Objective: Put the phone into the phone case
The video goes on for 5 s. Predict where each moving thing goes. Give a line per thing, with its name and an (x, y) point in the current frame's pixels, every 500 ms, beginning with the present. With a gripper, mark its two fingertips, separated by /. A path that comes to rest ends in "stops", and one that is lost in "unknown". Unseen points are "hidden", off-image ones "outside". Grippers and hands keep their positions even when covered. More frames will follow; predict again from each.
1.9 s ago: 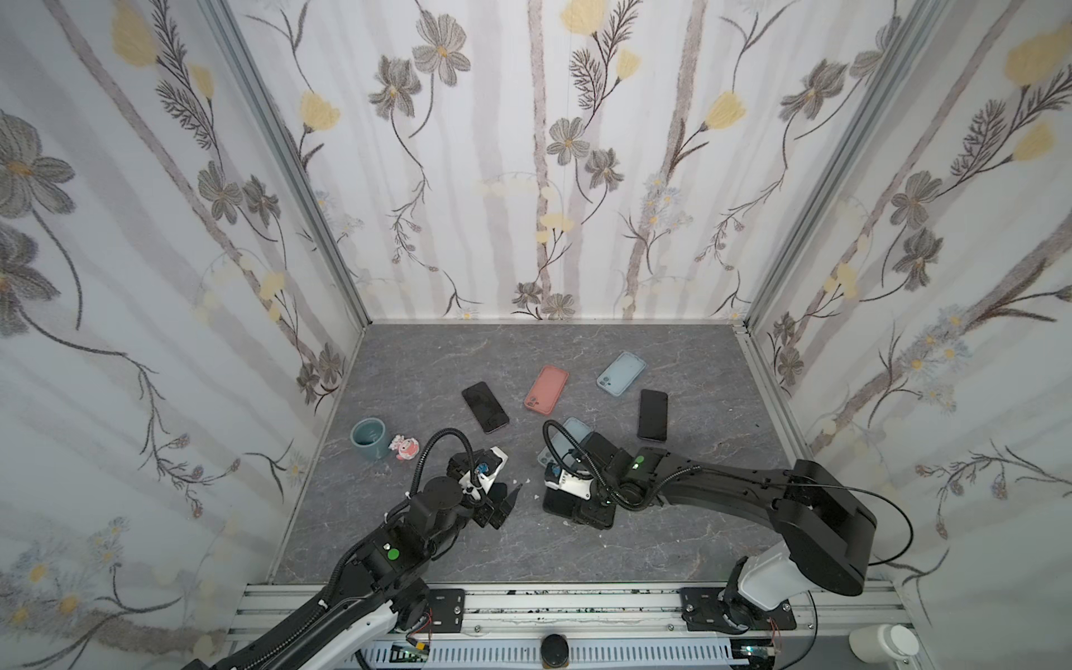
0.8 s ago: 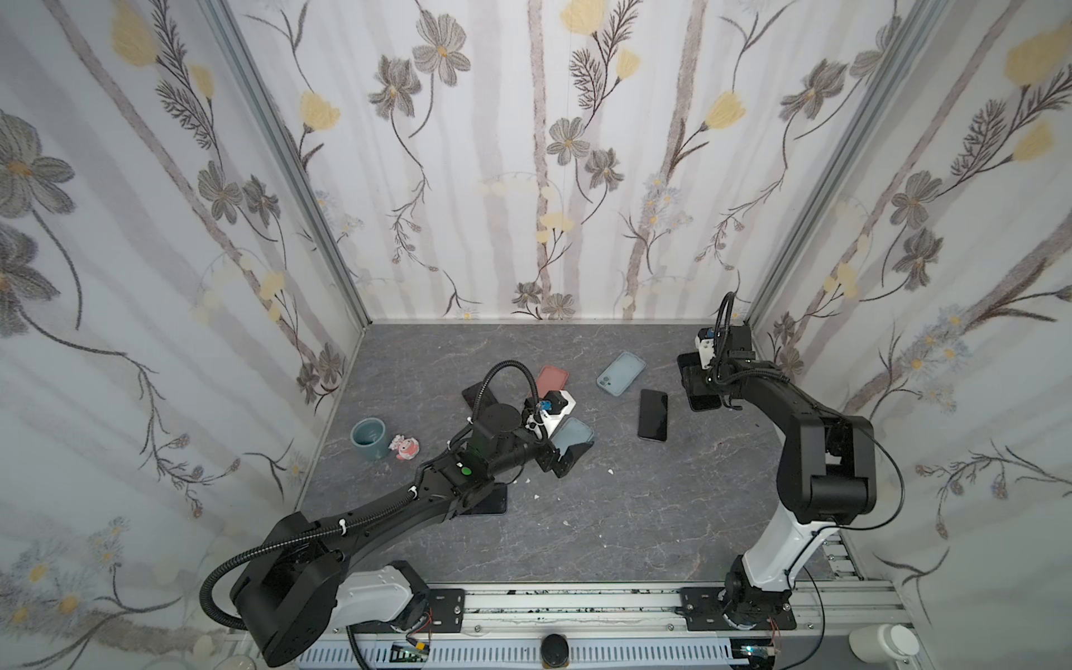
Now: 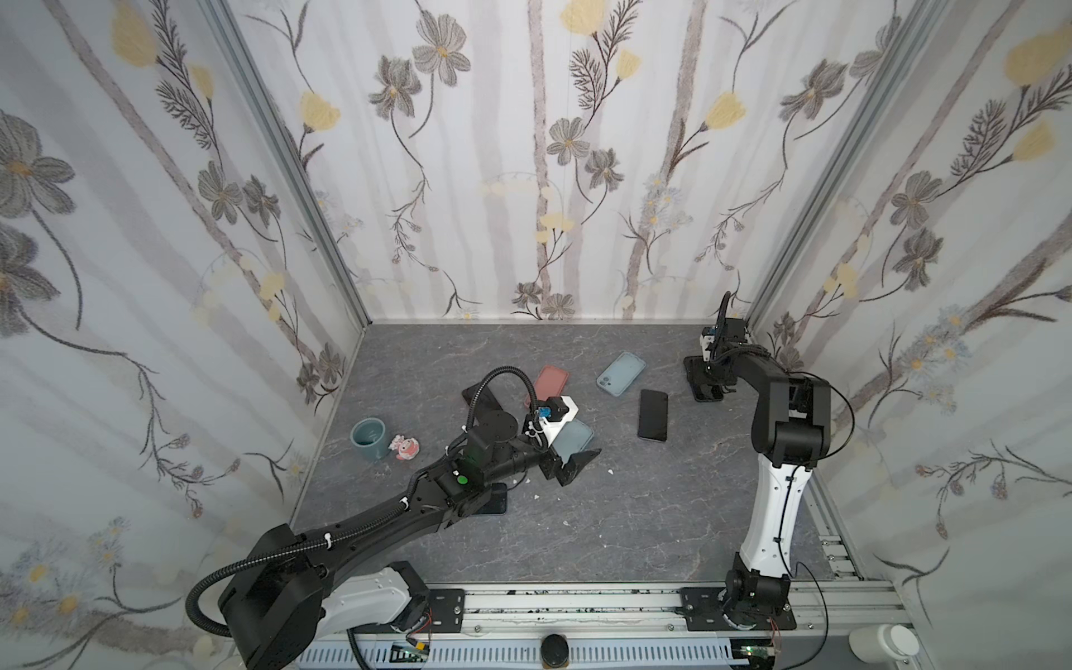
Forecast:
black phone with pink edge: (653, 414) (653, 414) (653, 414) (653, 414) (653, 414) (653, 414) (654, 417) (652, 421) (644, 429) (617, 434) (596, 438)
robot's left gripper: (571, 409)/(599, 449) (572, 410)/(599, 449) (570, 409)/(598, 448) (569, 407)/(598, 445) (570, 414)/(599, 452) (570, 415)/(599, 453) (569, 415)/(598, 453) (566, 413)/(596, 451) (556, 399)/(591, 431) (547, 383)/(583, 397) (577, 420)/(593, 422)
robot's right gripper: (692, 377)/(716, 377) (689, 377)/(723, 378) (686, 373)/(723, 375) (657, 376)/(693, 380) (641, 395)/(678, 398) (640, 408)/(676, 413) (640, 416)/(667, 419) (641, 428)/(664, 429) (635, 438)/(658, 434) (611, 446)/(631, 432) (587, 456)/(604, 435)

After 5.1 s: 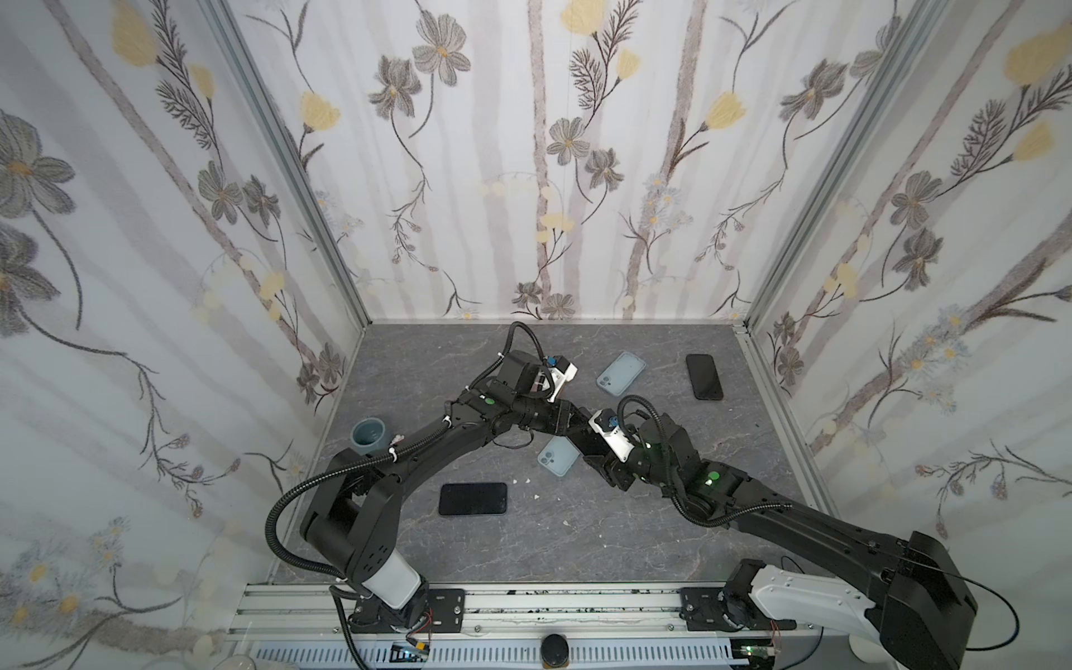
black phone with pink edge: (591, 439) (588, 436) (576, 417) (576, 411) (568, 417) (568, 417) (566, 418) (564, 425) (574, 418) (643, 368) (694, 389)
robot's left gripper: (582, 421)/(590, 423) (588, 421)/(590, 421) (564, 400)/(566, 400) (550, 397)/(551, 399) (537, 403)/(538, 406) (535, 404)/(536, 407) (535, 405)/(536, 407) (533, 406)/(534, 409) (519, 382)/(529, 420) (499, 346)/(528, 350) (580, 402)/(602, 405)
robot's right gripper: (587, 456)/(604, 435) (588, 455)/(608, 433) (600, 418)/(637, 392) (619, 407)/(640, 383) (602, 423)/(613, 393) (599, 431)/(604, 400) (593, 432)/(596, 405) (582, 425)/(583, 417) (592, 422)/(593, 420) (653, 376)/(654, 375) (704, 396)/(706, 396)

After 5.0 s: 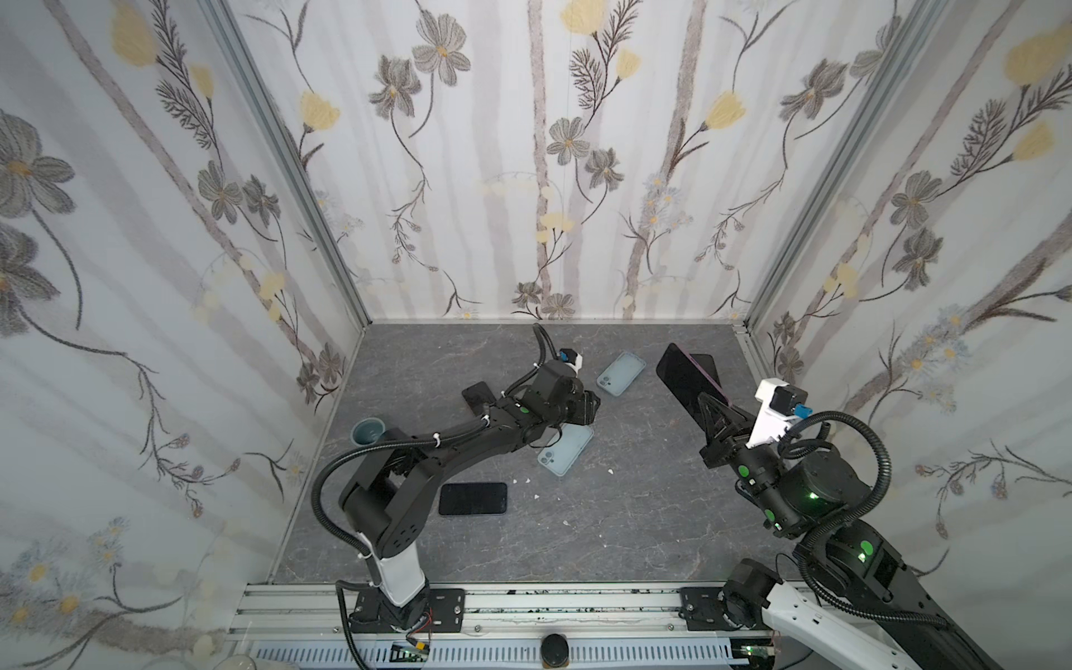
black phone with pink edge: (693, 389) (708, 396) (693, 400) (690, 400) (677, 404) (674, 398) (667, 406) (635, 444) (617, 467) (607, 477) (601, 480)
light blue phone case: (565, 446) (565, 446) (565, 446) (576, 456) (588, 484) stops
robot's left gripper: (576, 399)/(599, 401) (591, 435)/(613, 442) (584, 438)/(606, 446) (596, 457)/(612, 467) (609, 500)/(623, 514) (626, 473)/(641, 490) (563, 413)/(581, 421) (539, 430)/(558, 431) (543, 448)/(561, 448) (550, 462)/(567, 460) (552, 468)/(568, 466)
robot's right gripper: (701, 394)/(703, 394) (716, 405)/(718, 405) (700, 405)/(702, 405) (696, 406)/(698, 405) (683, 405)/(684, 405) (678, 401)/(680, 401) (682, 402)/(684, 402) (635, 443)/(636, 443) (622, 466)/(623, 467) (609, 475)/(611, 475) (608, 476)/(609, 477)

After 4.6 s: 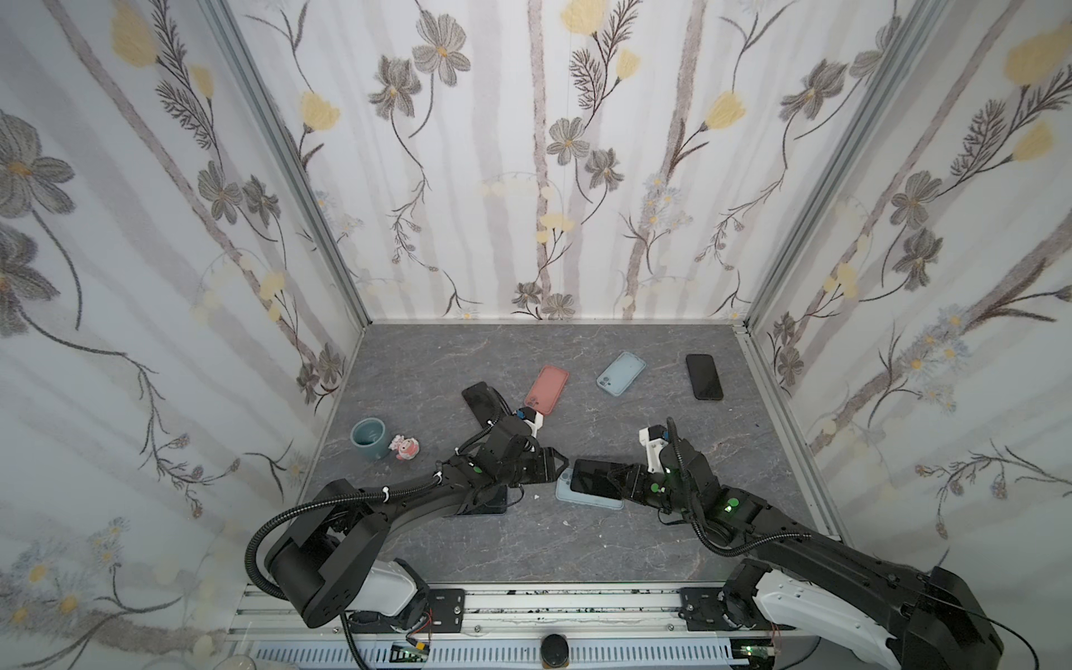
robot's left gripper: (551, 464)/(567, 462) (552, 470)/(568, 468) (553, 476)/(569, 474) (552, 482)/(567, 480) (555, 484)/(569, 482) (559, 484)/(572, 482) (565, 494)/(579, 493) stops

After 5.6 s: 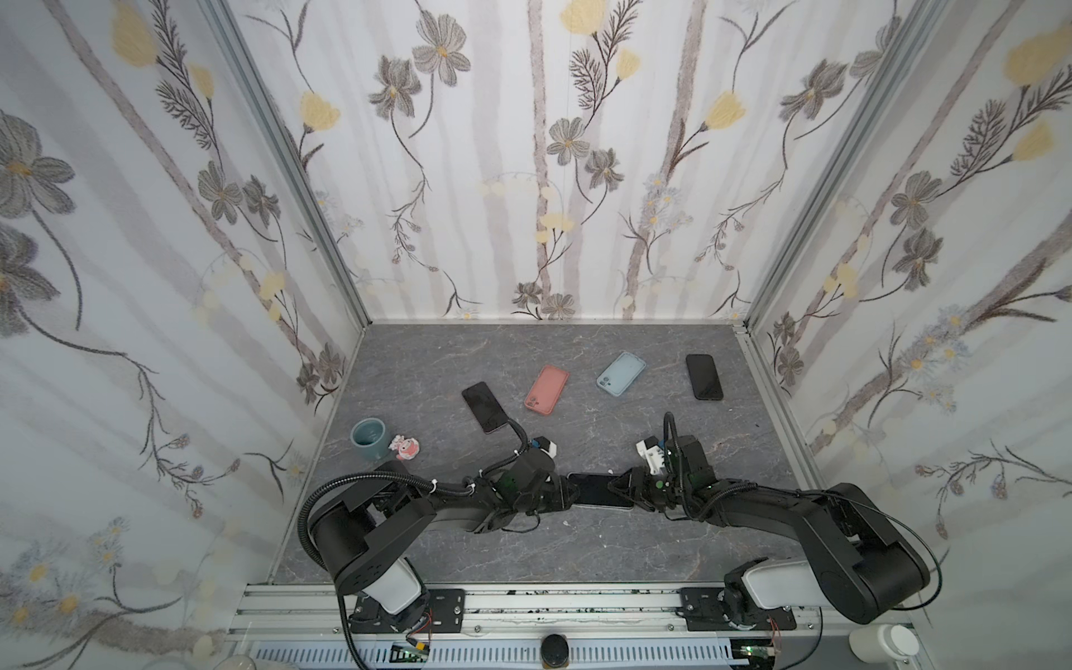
robot's right gripper: (610, 488)/(619, 494) (619, 487)/(634, 495) (629, 490)/(648, 497) (641, 501)/(654, 505) (638, 503)/(642, 504) (625, 503)/(628, 504) stops

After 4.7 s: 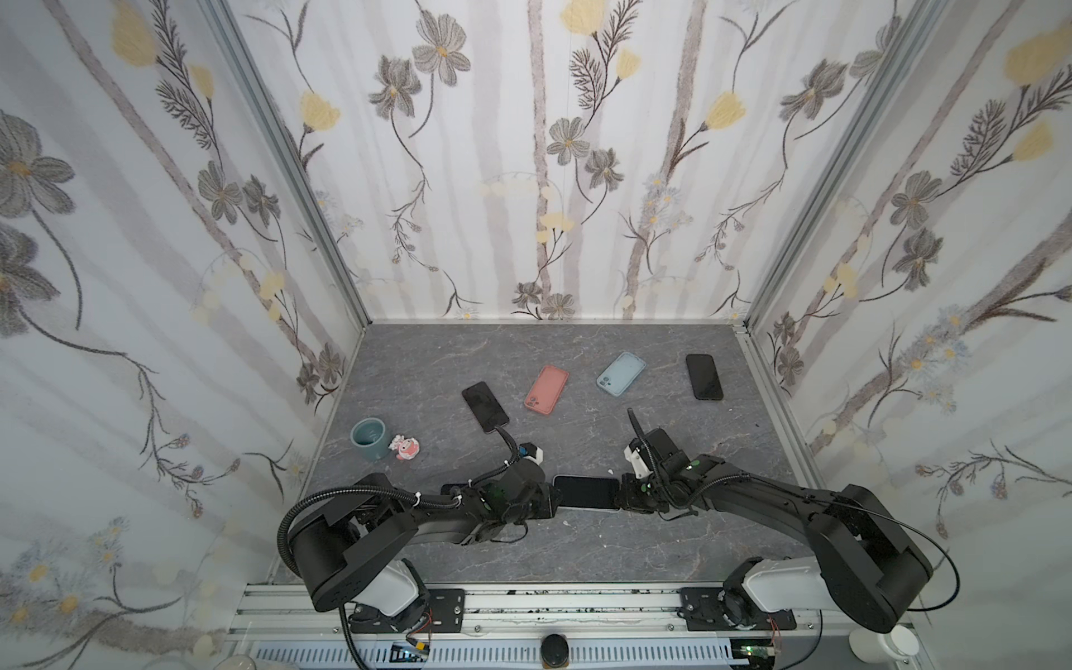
robot's left gripper: (550, 498)/(560, 497) (549, 499)/(559, 498) (546, 489)/(556, 489) (545, 474)/(557, 474) (548, 480)/(560, 480) (551, 482)/(561, 482) (551, 483)/(561, 482) (550, 484)/(559, 483) (550, 481)/(559, 481) (548, 442)/(558, 442) (517, 384)/(559, 402)
robot's right gripper: (619, 508)/(622, 508) (625, 494)/(630, 494) (614, 474)/(623, 474) (615, 468)/(627, 468) (622, 471)/(632, 472) (617, 480)/(623, 480) (616, 484)/(620, 484) (616, 487)/(621, 486) (612, 486)/(619, 484) (599, 445)/(610, 441) (603, 437)/(640, 407)

